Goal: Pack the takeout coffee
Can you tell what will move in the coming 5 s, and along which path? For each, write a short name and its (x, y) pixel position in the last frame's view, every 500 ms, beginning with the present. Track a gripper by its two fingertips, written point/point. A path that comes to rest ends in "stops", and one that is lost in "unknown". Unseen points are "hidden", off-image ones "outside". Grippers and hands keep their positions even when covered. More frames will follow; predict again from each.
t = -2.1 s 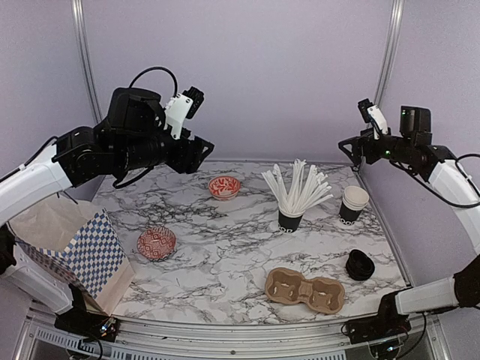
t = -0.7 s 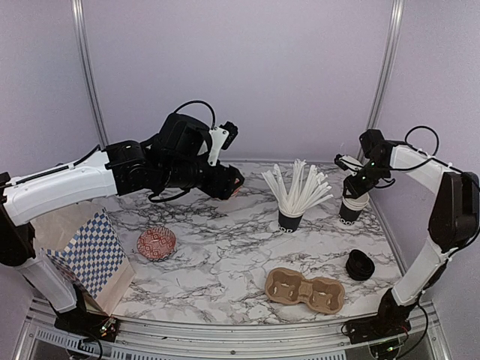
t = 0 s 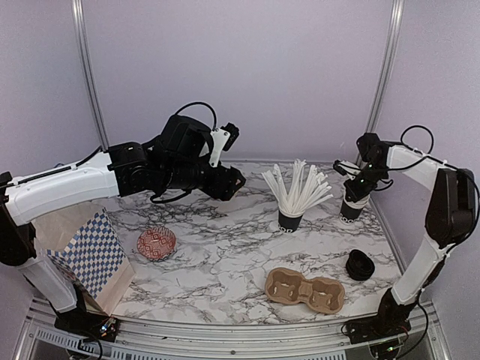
black paper cup (outer): (353, 204) (356, 199) (357, 200) (356, 201) (356, 201) (356, 201) (356, 201) (357, 200) (358, 196) (360, 190) (365, 187)
black paper cup (inner): (354, 202) (357, 197) (357, 198) (357, 199) (357, 199) (357, 199) (357, 199) (358, 198) (359, 194) (361, 187) (366, 185)
robot's left gripper: (222, 171)/(244, 182) (224, 172)/(246, 184) (225, 175)/(246, 188) (226, 177)/(247, 190) (226, 177)/(248, 190) (225, 179)/(247, 192) (227, 181)/(249, 195) (227, 182)/(249, 196) (227, 182)/(249, 196) (228, 184)/(250, 199) (233, 186)/(256, 202)
robot's right gripper: (347, 199)/(348, 199) (352, 188)/(352, 188) (350, 194)/(351, 194) (350, 195)/(352, 194) (349, 197)/(353, 195) (351, 197)/(353, 196) (351, 198)/(354, 196) (354, 196)/(355, 195) (357, 178)/(357, 178) (365, 186)/(365, 186) (362, 184)/(362, 183)

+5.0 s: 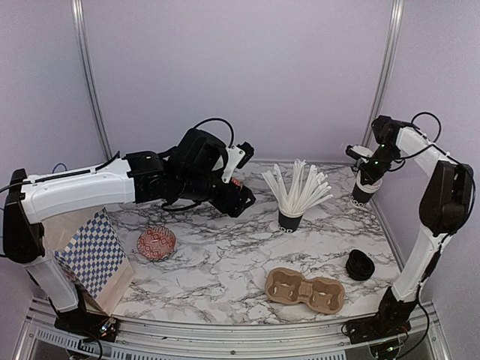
black paper cup (outer): (365, 189) (346, 160) (289, 130) (258, 167) (257, 168) (257, 167) (270, 144) (267, 150) (261, 156) (256, 159) (247, 163)
black paper cup (inner): (366, 187) (349, 158) (293, 127) (261, 163) (260, 164) (260, 162) (274, 140) (271, 146) (265, 152) (270, 146) (286, 134)
robot's left gripper: (232, 186)/(254, 201) (254, 178)/(279, 204) (260, 164)/(284, 194) (247, 152)/(273, 182) (240, 162)/(265, 192) (234, 164)/(255, 190) (230, 174)/(247, 196) (223, 163)/(246, 191) (235, 160)/(253, 185) (237, 166)/(251, 185) (224, 176)/(237, 194)
robot's right gripper: (362, 183)/(362, 183) (370, 138)/(370, 138) (311, 127)/(311, 127) (277, 163)/(277, 163) (277, 163)/(277, 163) (277, 163)/(277, 163) (296, 137)/(296, 137) (289, 146)/(289, 146) (283, 151)/(283, 151) (282, 152)/(282, 152) (302, 132)/(302, 132)

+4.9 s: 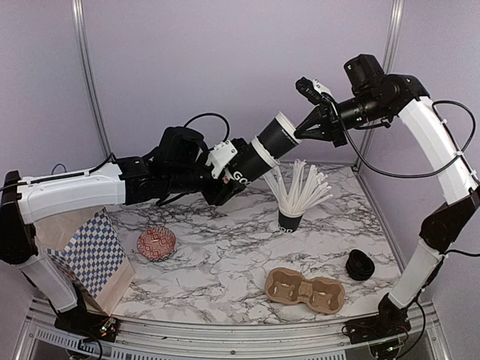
black paper cup (outer): (251, 162) (239, 165) (241, 160) (241, 161) (241, 163) (241, 163) (246, 160) (251, 160) (251, 166) (250, 207) (238, 244)
black paper cup (inner): (275, 139) (315, 125) (349, 166) (352, 184) (350, 189) (347, 192) stops
robot's left gripper: (231, 170)/(244, 188) (218, 173)/(231, 190) (220, 170)/(232, 187) (220, 170)/(233, 187) (220, 172)/(233, 189) (219, 173)/(232, 190) (223, 172)/(236, 188) (231, 173)/(243, 188) (232, 177)/(244, 193) (194, 159)/(221, 179) (168, 147)/(200, 157)
robot's right gripper: (296, 135)/(296, 135) (324, 125)/(324, 125) (347, 161)/(347, 161) (349, 181)/(349, 181) (345, 187)/(345, 187) (344, 187)/(347, 185) (321, 166)/(326, 161) (289, 162)/(288, 151) (269, 167)/(269, 167) (261, 208)/(261, 208) (244, 250)/(244, 249)

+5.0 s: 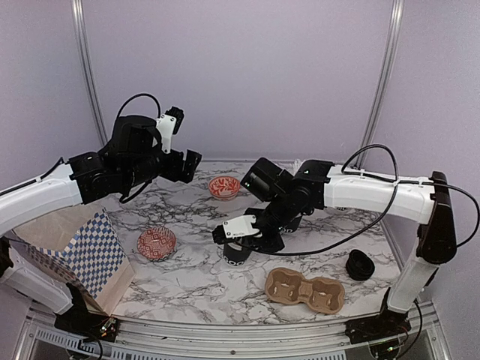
black plastic lid: (361, 263) (361, 263) (361, 263) (361, 263) (361, 263) (361, 263) (361, 263) (356, 254) (341, 229) (327, 204) (311, 159)
robot's left gripper: (168, 147)/(200, 157) (169, 151)/(201, 162) (173, 153)/(204, 166) (182, 157)/(210, 173) (209, 172)/(228, 188) (210, 176)/(229, 195) (211, 179)/(230, 197) (212, 182)/(231, 201) (212, 183)/(231, 201) (222, 173)/(241, 192) (252, 148)/(271, 178)
robot's right gripper: (244, 250)/(244, 249) (243, 256)/(243, 256) (242, 256)/(240, 250) (257, 224)/(256, 216) (305, 181)/(306, 176) (342, 260)/(344, 251) (357, 264)/(360, 254) (356, 272)/(358, 266) (356, 262)/(357, 261) (336, 225)/(336, 223) (312, 169)/(312, 167)

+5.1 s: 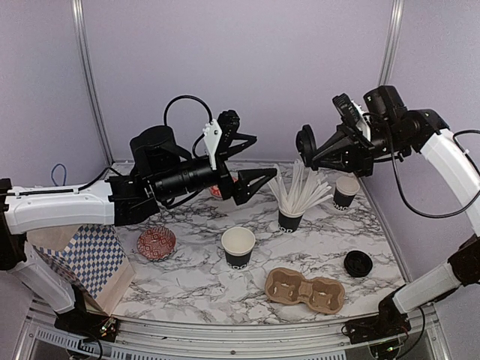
black plastic lid: (306, 146) (304, 143) (302, 142) (299, 146) (279, 163) (240, 204) (237, 225) (236, 231) (238, 233) stops
robot's left gripper: (255, 140)/(276, 171) (283, 136)/(299, 169) (291, 135)/(306, 165) (294, 138)/(307, 163) (271, 153)/(286, 176) (226, 195)/(241, 214) (225, 216)/(239, 234) (225, 223)/(238, 241) (227, 225)/(240, 242) (224, 225)/(237, 243) (227, 228)/(240, 246)
robot's right gripper: (312, 162)/(311, 160) (311, 158)/(309, 156) (309, 158)/(307, 156) (308, 160)/(306, 157) (306, 179)/(300, 167) (291, 212)/(292, 203) (279, 224)/(280, 214) (279, 225)/(280, 216) (279, 228)/(280, 219) stops

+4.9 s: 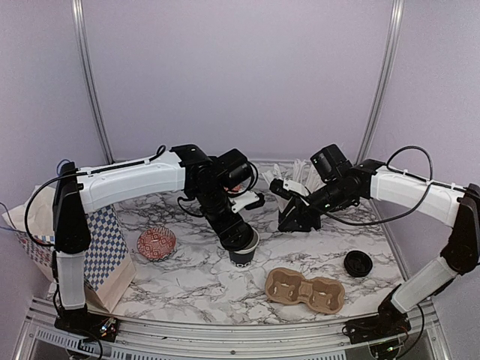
robot's left gripper: (227, 228)/(240, 245) (227, 228)/(240, 245) (230, 223)/(244, 241) (231, 224)/(245, 241) (232, 227)/(245, 244) (233, 226)/(251, 249) (223, 206)/(248, 226) (214, 220)/(239, 226) (220, 220)/(243, 223) (223, 228)/(242, 231) (225, 231)/(241, 233)
robot's right gripper: (279, 230)/(280, 220) (280, 231)/(281, 221) (280, 231)/(281, 221) (280, 231)/(281, 221) (280, 231)/(281, 222) (280, 231)/(281, 222) (278, 231)/(279, 224) (268, 243)/(270, 238) (261, 239)/(265, 234) (255, 243)/(258, 240) (254, 241)/(257, 240)

